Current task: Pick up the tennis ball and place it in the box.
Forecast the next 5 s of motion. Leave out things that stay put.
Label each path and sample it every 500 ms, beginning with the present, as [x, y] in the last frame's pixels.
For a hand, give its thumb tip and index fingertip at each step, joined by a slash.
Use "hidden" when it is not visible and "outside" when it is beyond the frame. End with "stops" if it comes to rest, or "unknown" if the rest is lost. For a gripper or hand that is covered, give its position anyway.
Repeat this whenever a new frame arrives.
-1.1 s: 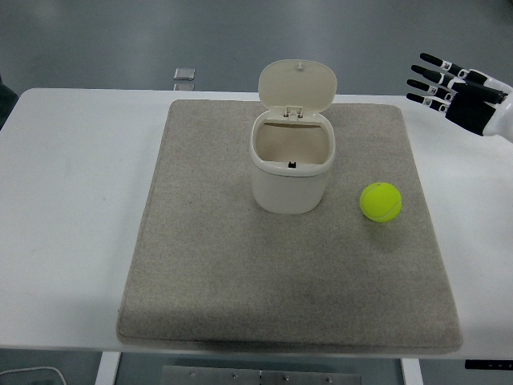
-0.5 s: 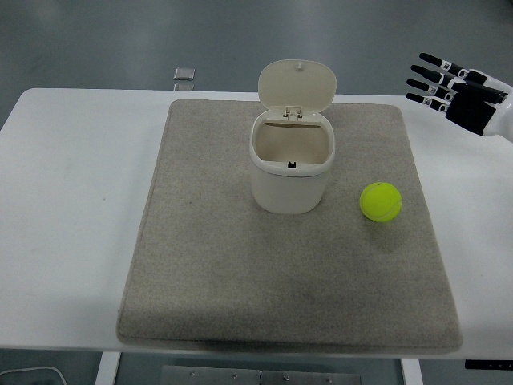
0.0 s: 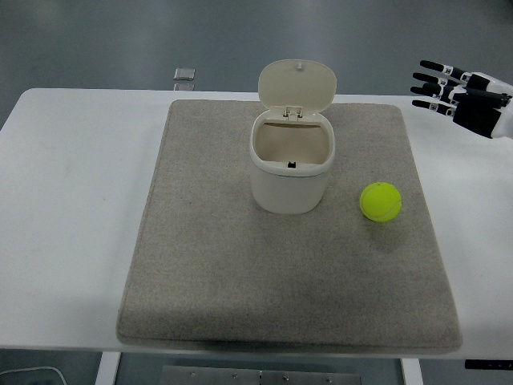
yellow-green tennis ball: [381, 202] [381, 202] [381, 202] [381, 202] [381, 202] [381, 202] [381, 202] [381, 202] [381, 202] [382, 200] [380, 185]
black and white robot hand: [422, 87]/[420, 63] [428, 89]/[429, 63] [425, 104]/[427, 73] [427, 142]/[413, 95] [417, 166]/[395, 114] [405, 192]/[380, 141] [398, 211]/[371, 160] [393, 220]/[363, 169] [388, 225]/[358, 177] [383, 223]/[356, 184] [377, 207]/[355, 174]

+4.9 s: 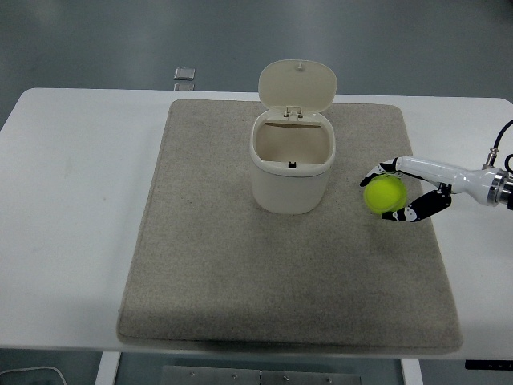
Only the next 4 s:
yellow-green tennis ball: [385, 195] [368, 157] [342, 138] [324, 137] [321, 131] [278, 160] stops
black and white robot hand: [382, 216]/[360, 184] [365, 181]/[340, 145] [339, 164]/[313, 124] [321, 161]/[297, 123] [318, 154]/[296, 115] [325, 153]/[299, 97] [379, 137]/[359, 87] [398, 105]/[392, 75] [417, 95]/[389, 65]

